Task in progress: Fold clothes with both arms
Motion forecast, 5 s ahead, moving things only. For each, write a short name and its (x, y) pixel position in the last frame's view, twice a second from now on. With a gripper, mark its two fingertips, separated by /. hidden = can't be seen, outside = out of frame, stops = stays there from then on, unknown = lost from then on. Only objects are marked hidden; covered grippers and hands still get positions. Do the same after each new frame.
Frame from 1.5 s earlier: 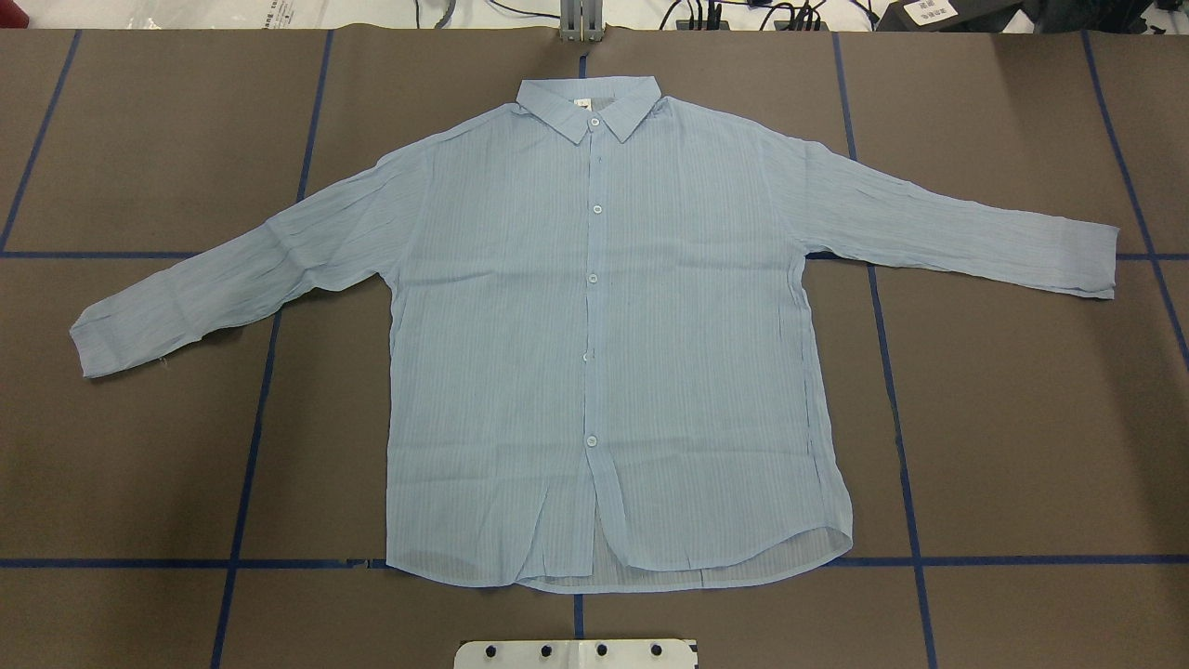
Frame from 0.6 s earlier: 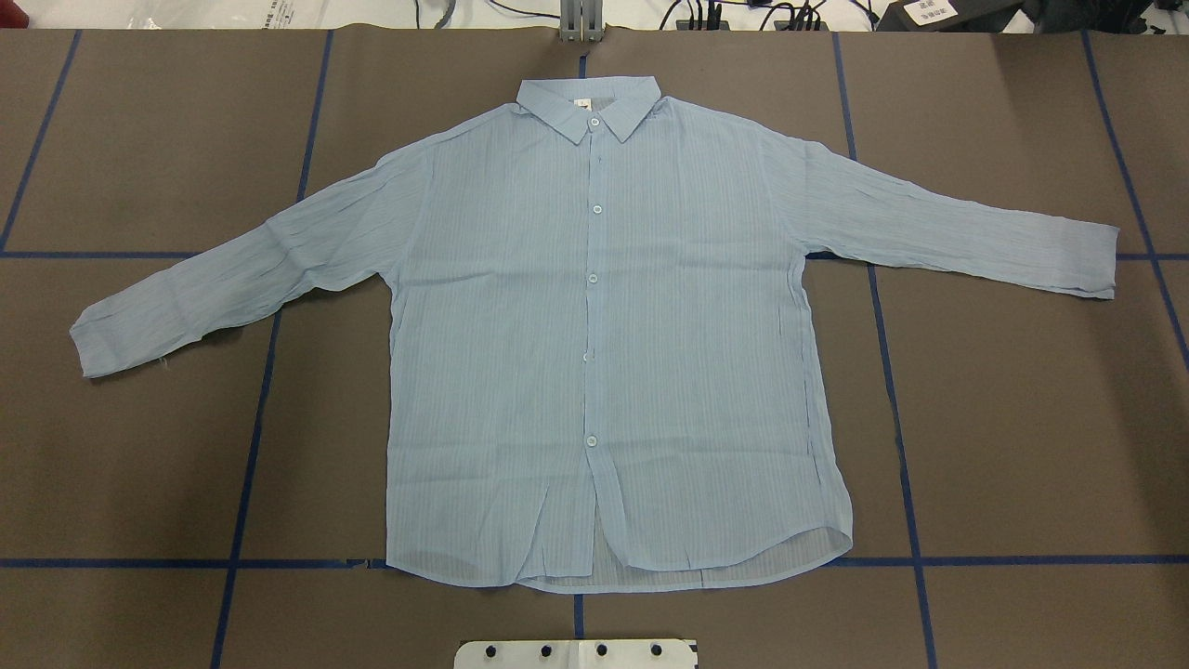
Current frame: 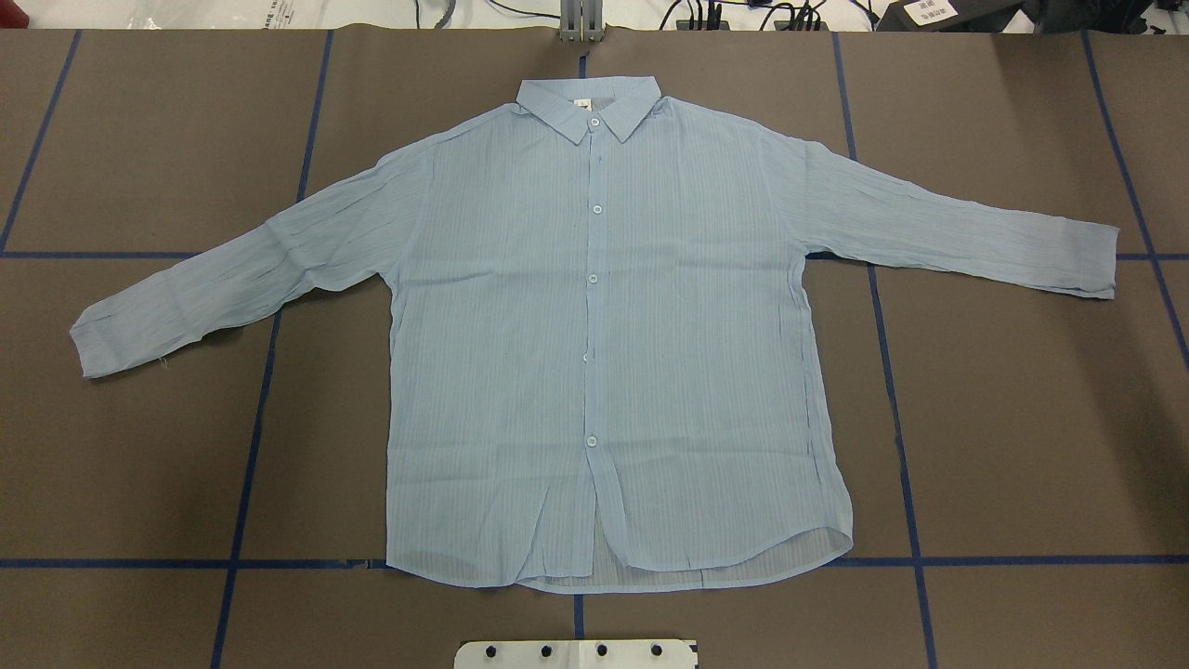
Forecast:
robot's right gripper: outside outside (1150, 251)/outside (1094, 260)/(1149, 245) (1091, 271)/(1144, 256) (1093, 278)/(1138, 266) (1083, 282)/(1122, 271) (1086, 288)/(1116, 280) (1095, 288)/(1120, 282) (1108, 281)/(1124, 278) (1107, 279)/(1123, 276)

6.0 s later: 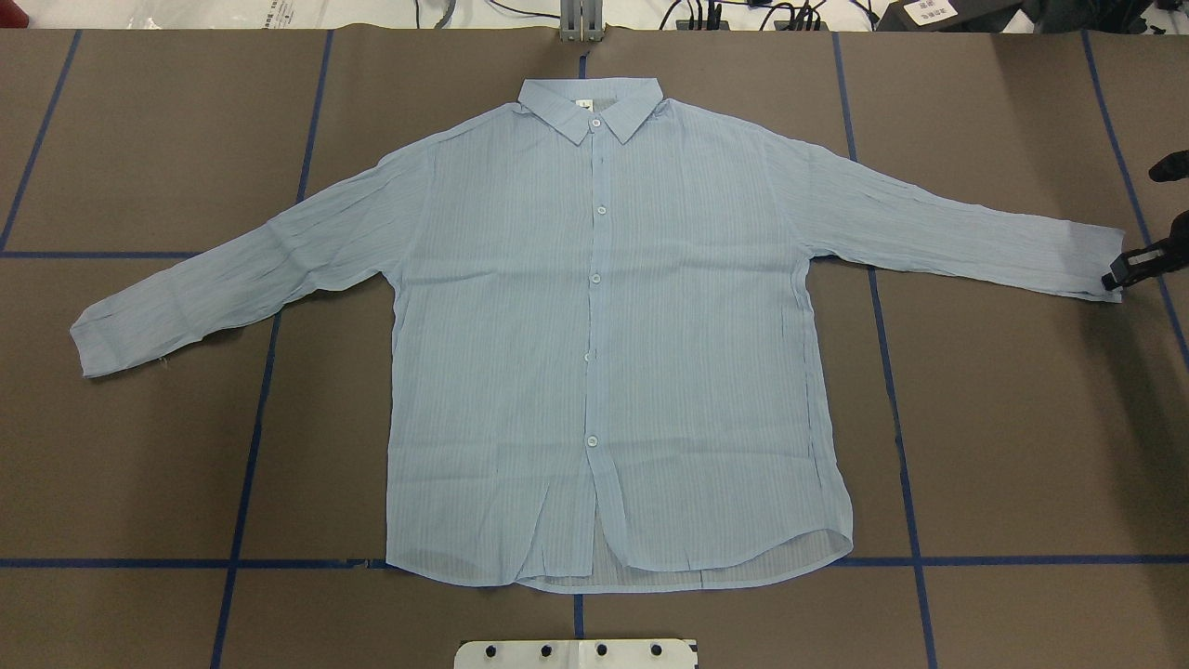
light blue button-up shirt: (600, 327) (598, 327) (597, 327) (585, 329) (570, 331) (561, 335) stops
robot's left gripper: outside outside outside outside outside outside outside outside outside outside (21, 273)/(83, 264)
robot's right gripper: (1106, 284)/(1122, 280) (1112, 282)/(1112, 282) (1090, 257)/(1090, 257) (958, 194)/(958, 194) (723, 174)/(723, 174) (555, 186)/(555, 186) (512, 200)/(512, 200) (464, 220)/(478, 218) (425, 219)/(491, 213) (478, 207)/(550, 201) (633, 192)/(706, 185)

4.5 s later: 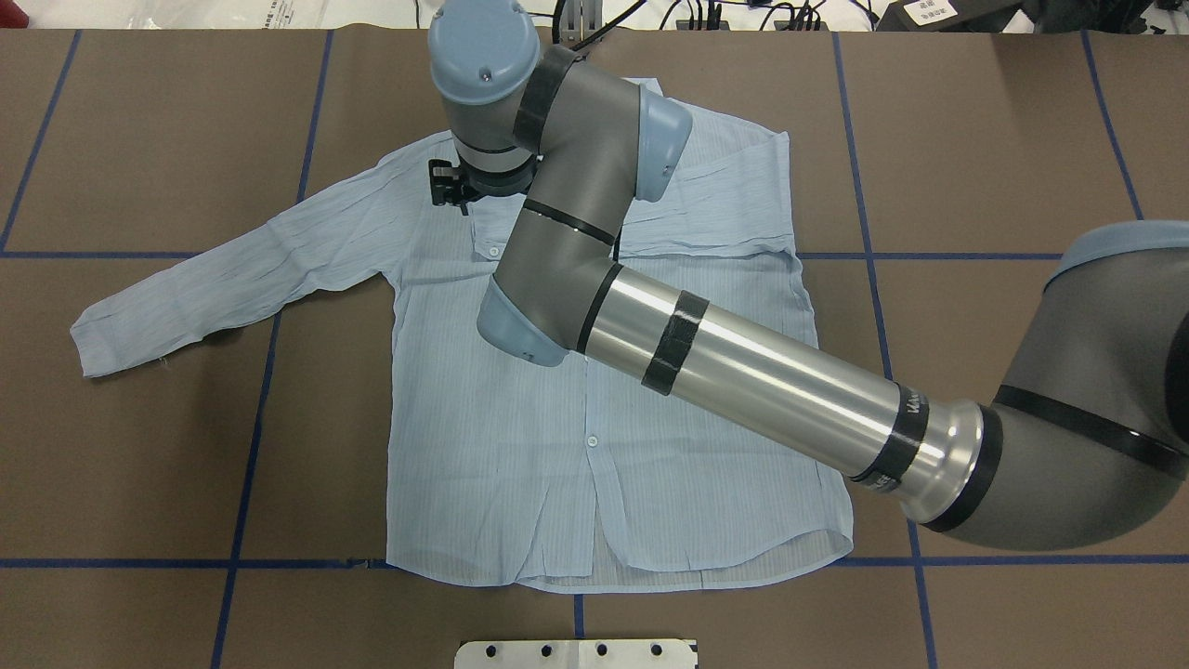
robot's left gripper: outside (15, 269)/(77, 260) (63, 301)/(115, 294) (63, 314)/(110, 308) (52, 323)/(96, 318) (57, 326)/(95, 321) (61, 328)/(91, 324) (66, 328)/(91, 325) (71, 328)/(94, 326) (74, 329)/(89, 327) (86, 325)/(87, 325)
robot's right gripper: (468, 210)/(541, 204) (620, 191)/(693, 185) (713, 194)/(785, 185) (719, 195)/(791, 186) (720, 195)/(792, 186) (720, 195)/(792, 186) (720, 195)/(792, 186) (721, 195)/(792, 186) (725, 195)/(797, 187) (727, 195)/(799, 187) (733, 189)/(806, 181)

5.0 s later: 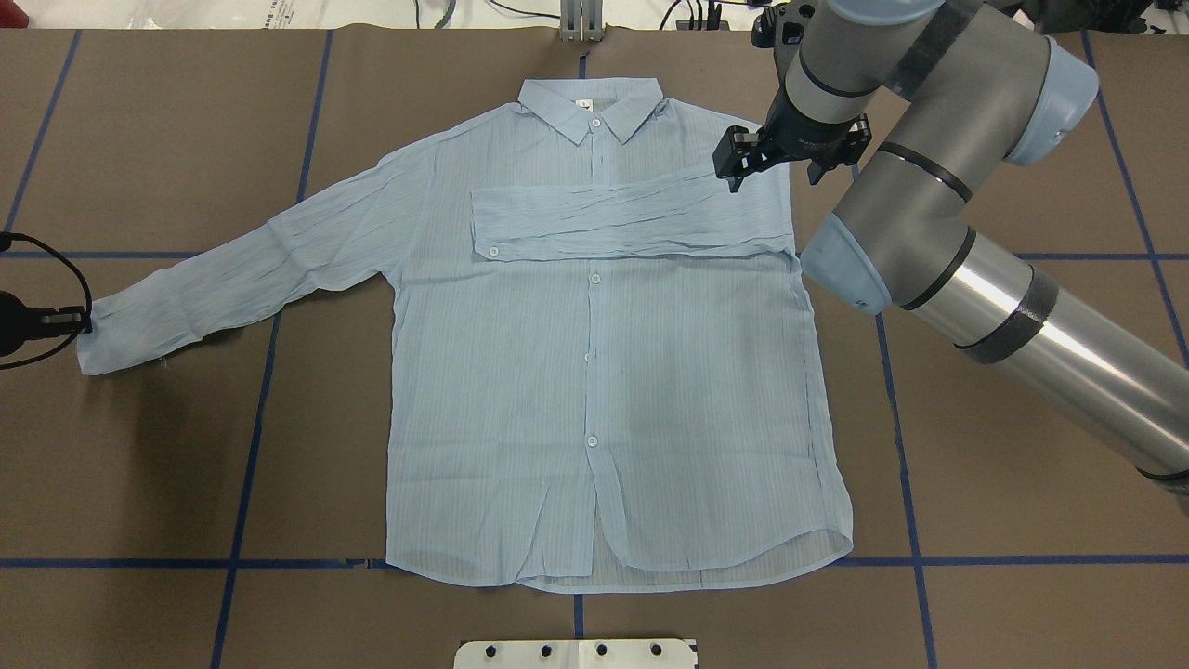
light blue button-up shirt: (561, 336) (568, 336) (583, 339) (599, 342) stops
robot's left gripper: (87, 324)/(88, 324) (146, 277)/(146, 277) (308, 198)/(309, 198) (476, 147)/(476, 146) (617, 136)/(618, 135) (671, 139)/(671, 138) (692, 182)/(693, 181) (720, 213)/(727, 204) (699, 234)/(744, 180) (632, 274)/(680, 224) (521, 318)/(577, 275)
robot's right gripper: (735, 189)/(807, 181) (796, 206)/(869, 197) (884, 234)/(955, 218) (966, 266)/(1035, 245) (999, 287)/(1067, 267) (1004, 288)/(1071, 268) (1006, 291)/(1074, 271) (1000, 288)/(1067, 268) (983, 279)/(1049, 259) (940, 293)/(1003, 282) (885, 375)/(948, 371)

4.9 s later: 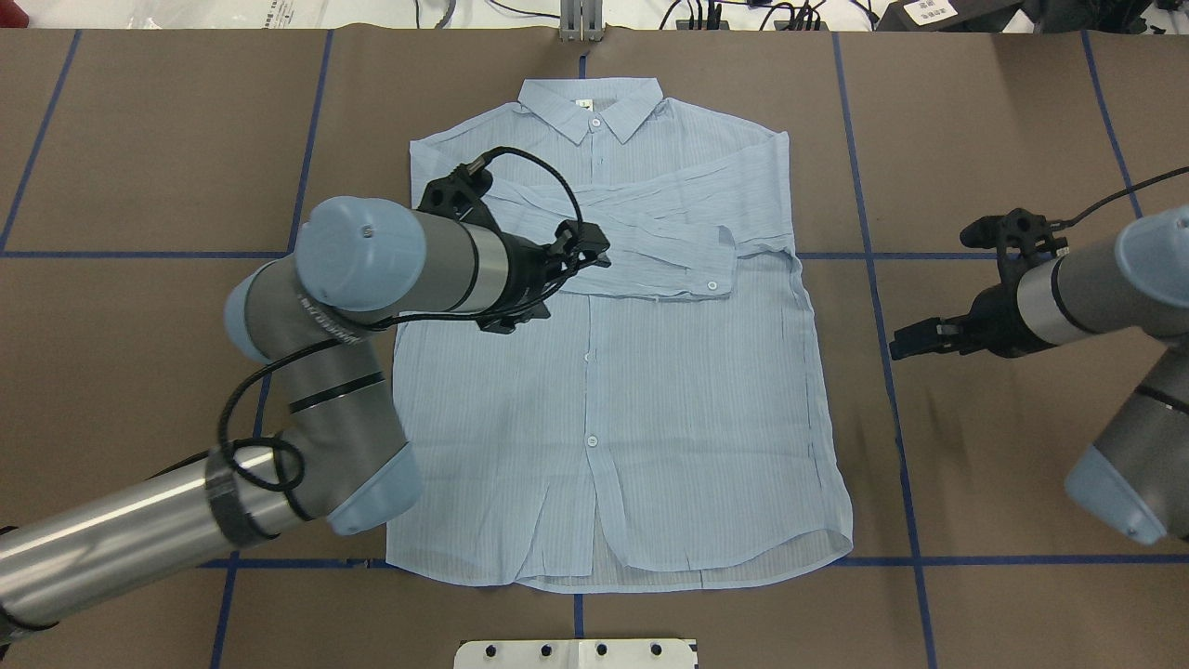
robot's left gripper: (551, 306)/(605, 260) (452, 361)/(512, 320) (442, 367)/(501, 328) (443, 367)/(502, 328) (443, 367)/(501, 329) (446, 366)/(499, 331) (437, 369)/(487, 337) (404, 494)/(461, 467) (370, 562)/(435, 536) stops
robot's right gripper: (895, 350)/(957, 345) (845, 454)/(910, 451) (817, 506)/(882, 501) (811, 522)/(872, 515) (821, 530)/(861, 525) (835, 529)/(844, 527) (834, 525)/(834, 525) (828, 520)/(828, 520) stops

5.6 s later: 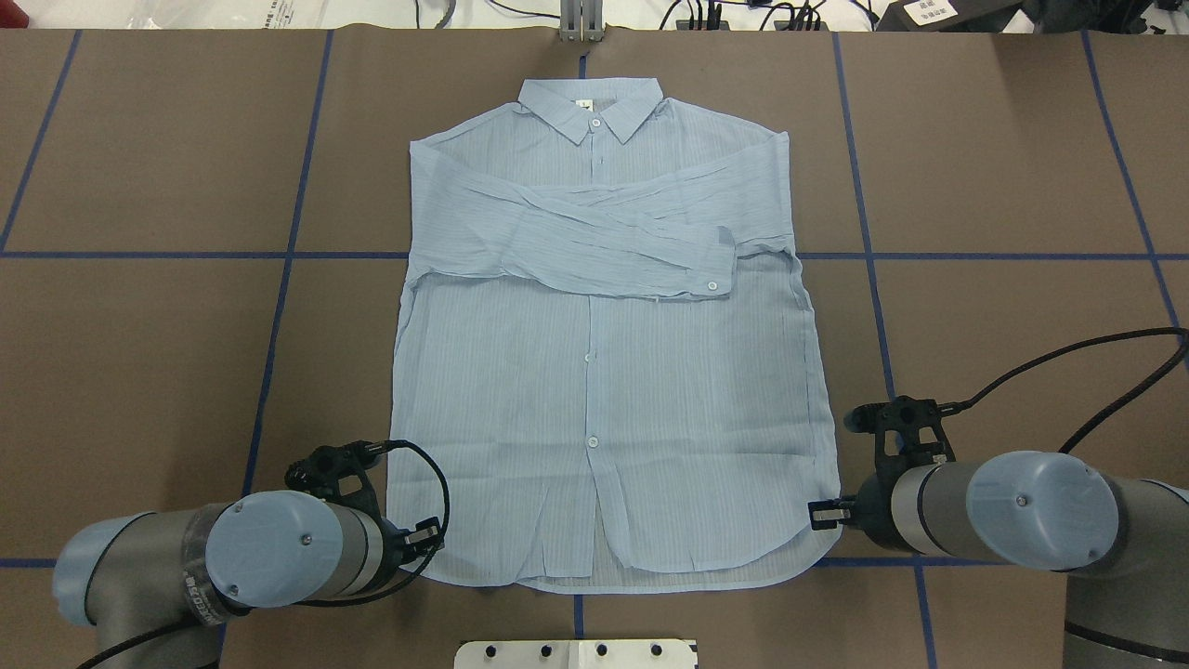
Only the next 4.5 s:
light blue button-up shirt: (607, 346) (607, 345) (607, 344) (607, 339) (607, 335) (606, 330) (606, 321) (604, 316) (604, 310) (606, 292)
robot's left gripper: (378, 562)/(427, 545) (399, 556)/(411, 552) (406, 546)/(407, 546) (403, 523)/(404, 523) (397, 510)/(398, 510) (395, 504)/(396, 504) (393, 498)/(394, 498) (380, 505)/(381, 505) (386, 500)/(387, 500) (384, 425)/(385, 425)
robot's right gripper: (827, 510)/(827, 510) (830, 503)/(830, 503) (827, 498)/(827, 498) (824, 487)/(824, 487) (837, 461)/(837, 461) (842, 451)/(842, 451) (855, 434)/(855, 434) (859, 429)/(859, 429) (859, 405)/(859, 405) (847, 347)/(847, 347)

